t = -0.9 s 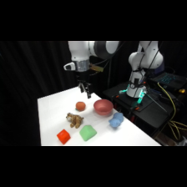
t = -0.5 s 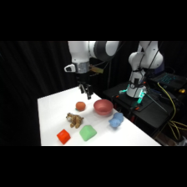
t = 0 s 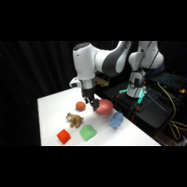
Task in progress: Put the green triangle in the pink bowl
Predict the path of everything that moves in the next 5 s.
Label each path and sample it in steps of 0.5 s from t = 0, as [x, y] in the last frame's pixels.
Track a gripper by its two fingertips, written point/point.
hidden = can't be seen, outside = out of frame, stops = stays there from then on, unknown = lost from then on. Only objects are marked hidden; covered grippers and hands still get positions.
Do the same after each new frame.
green triangle block: [88, 133] [88, 133] [88, 133] [88, 133] [88, 132] [86, 130] [87, 125] [92, 113] [95, 104] [98, 102] [101, 101]
robot gripper: [87, 103]/[95, 111] [90, 114]/[99, 122] [87, 122]/[97, 131] [85, 125]/[95, 134] [84, 127]/[93, 134] [83, 126]/[91, 132] [85, 121]/[91, 126] [90, 110]/[96, 115] [93, 102]/[98, 106] [96, 100]/[101, 104] [99, 99]/[104, 103]

